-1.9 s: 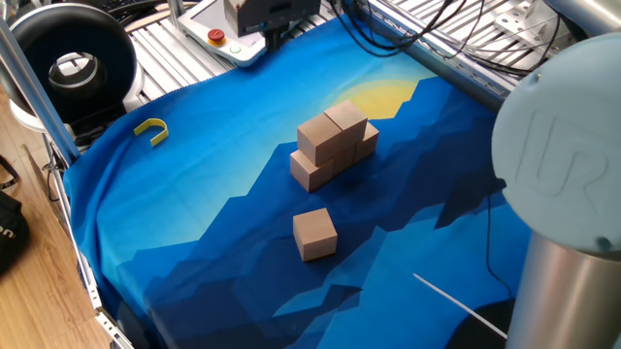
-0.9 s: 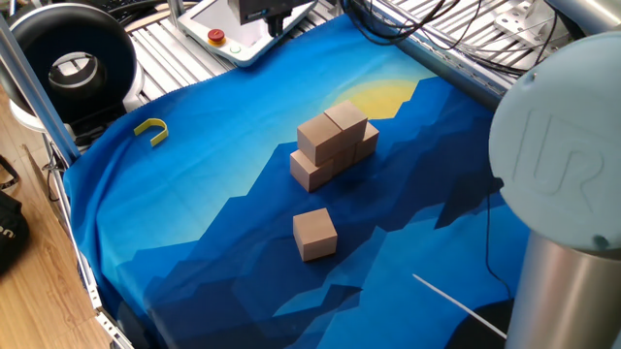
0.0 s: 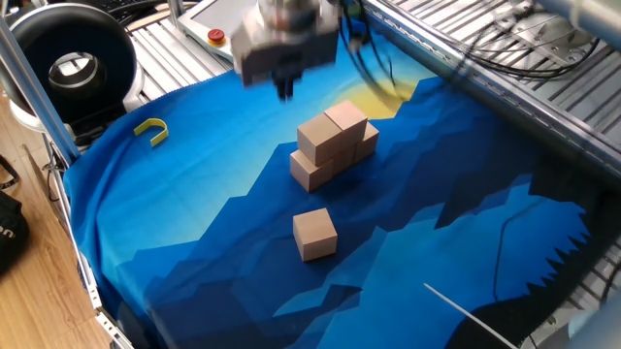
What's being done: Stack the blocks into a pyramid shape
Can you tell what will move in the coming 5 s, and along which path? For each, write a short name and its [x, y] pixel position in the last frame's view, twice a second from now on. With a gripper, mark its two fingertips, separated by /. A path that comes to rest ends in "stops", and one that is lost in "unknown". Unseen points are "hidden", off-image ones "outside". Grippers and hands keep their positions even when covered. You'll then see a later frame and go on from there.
gripper: [283, 95]/[287, 94] [281, 113]/[285, 112] [285, 116]/[289, 115] [288, 121]/[292, 120] [277, 126]/[281, 125] [280, 165]/[283, 164] [297, 197]/[301, 195] [291, 182]/[295, 180] [286, 176]/[294, 173] [277, 194]/[312, 183] [277, 209]/[326, 194]

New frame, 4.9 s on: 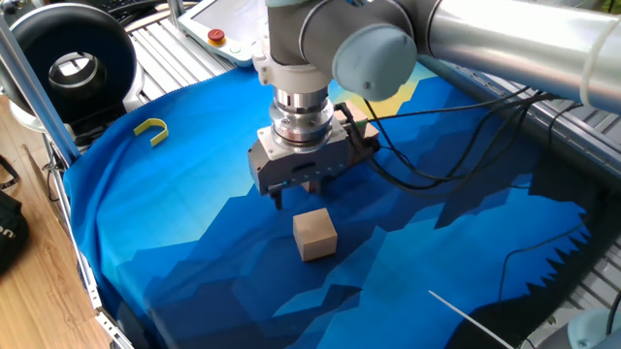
wooden cube block: [314, 235] [314, 235] [314, 235] [314, 235] [313, 235] [314, 235] [310, 230] [303, 195] [303, 163] [316, 149] [329, 135]
gripper: [275, 205]/[323, 191] [295, 221]/[332, 210] [297, 232]/[335, 221] [295, 233]/[332, 222] [295, 233]/[332, 222] [302, 232]/[327, 225] [311, 227]/[315, 226] [298, 196]/[302, 195] [307, 142]/[311, 141] [319, 129]/[323, 127] [330, 125]/[333, 124]

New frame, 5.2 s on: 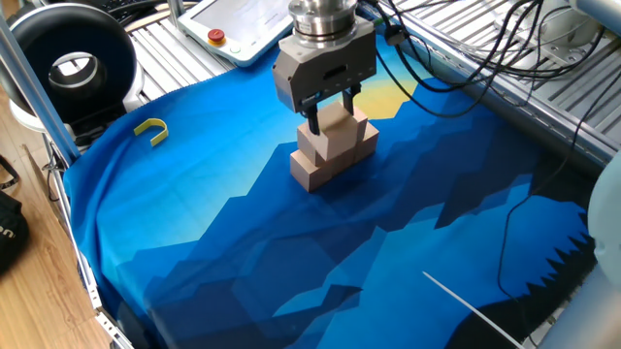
wooden cube block: [332, 131] [331, 125] [332, 127] [331, 129] [331, 130] [333, 127] [333, 122] [333, 117] [331, 115] [326, 115] [324, 114]
gripper: [332, 121]/[335, 119] [330, 115]/[334, 113] [332, 117]/[335, 115] [331, 119]/[335, 117] [332, 120]/[336, 118] [332, 120]/[335, 118] [329, 118]/[333, 116] [330, 108]/[333, 106] [329, 106]/[332, 105] [325, 106]/[328, 105] [323, 105]/[326, 104]

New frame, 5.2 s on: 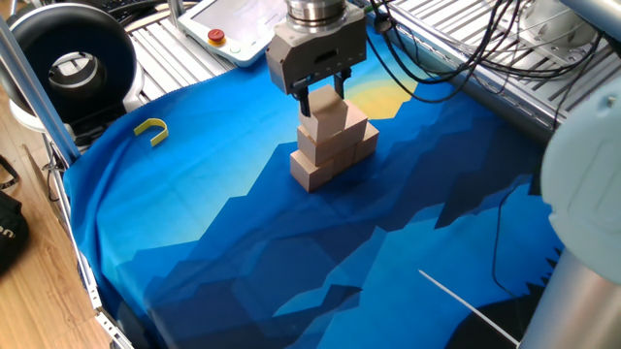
wooden cube block: [323, 113] [316, 112] [313, 110] [323, 110] [341, 108] [334, 108] stops
gripper: [322, 104]/[326, 103] [314, 102]/[317, 100] [305, 99]/[309, 98] [328, 101]/[331, 99] [345, 97]/[348, 96] [331, 98]/[334, 96] [330, 98]/[333, 96] [332, 97]/[335, 96] stops

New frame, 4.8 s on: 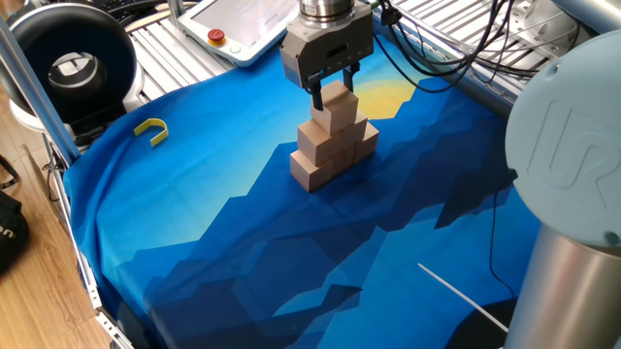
gripper: [334, 99]/[337, 97] [335, 99]/[338, 97] [333, 99]/[336, 98] [332, 99]/[335, 98] [333, 100]/[336, 98] [332, 100]/[336, 99] [329, 102]/[339, 97] [323, 105]/[343, 95] [314, 108]/[345, 95] [310, 111]/[351, 93] [311, 101]/[352, 83]

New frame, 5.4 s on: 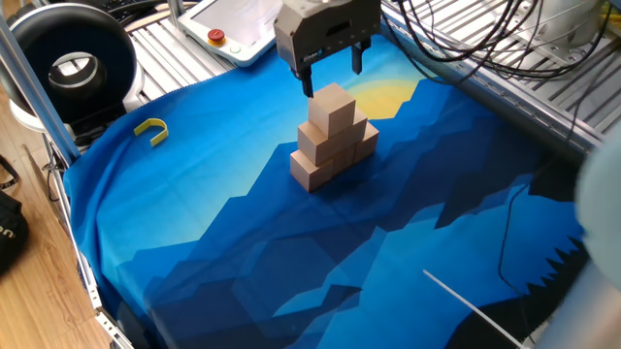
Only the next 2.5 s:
gripper: [332, 80]/[336, 79] [332, 81]/[336, 79] [331, 90]/[335, 88] [309, 94]/[313, 92] [297, 93]/[301, 91] [291, 93]/[295, 92]

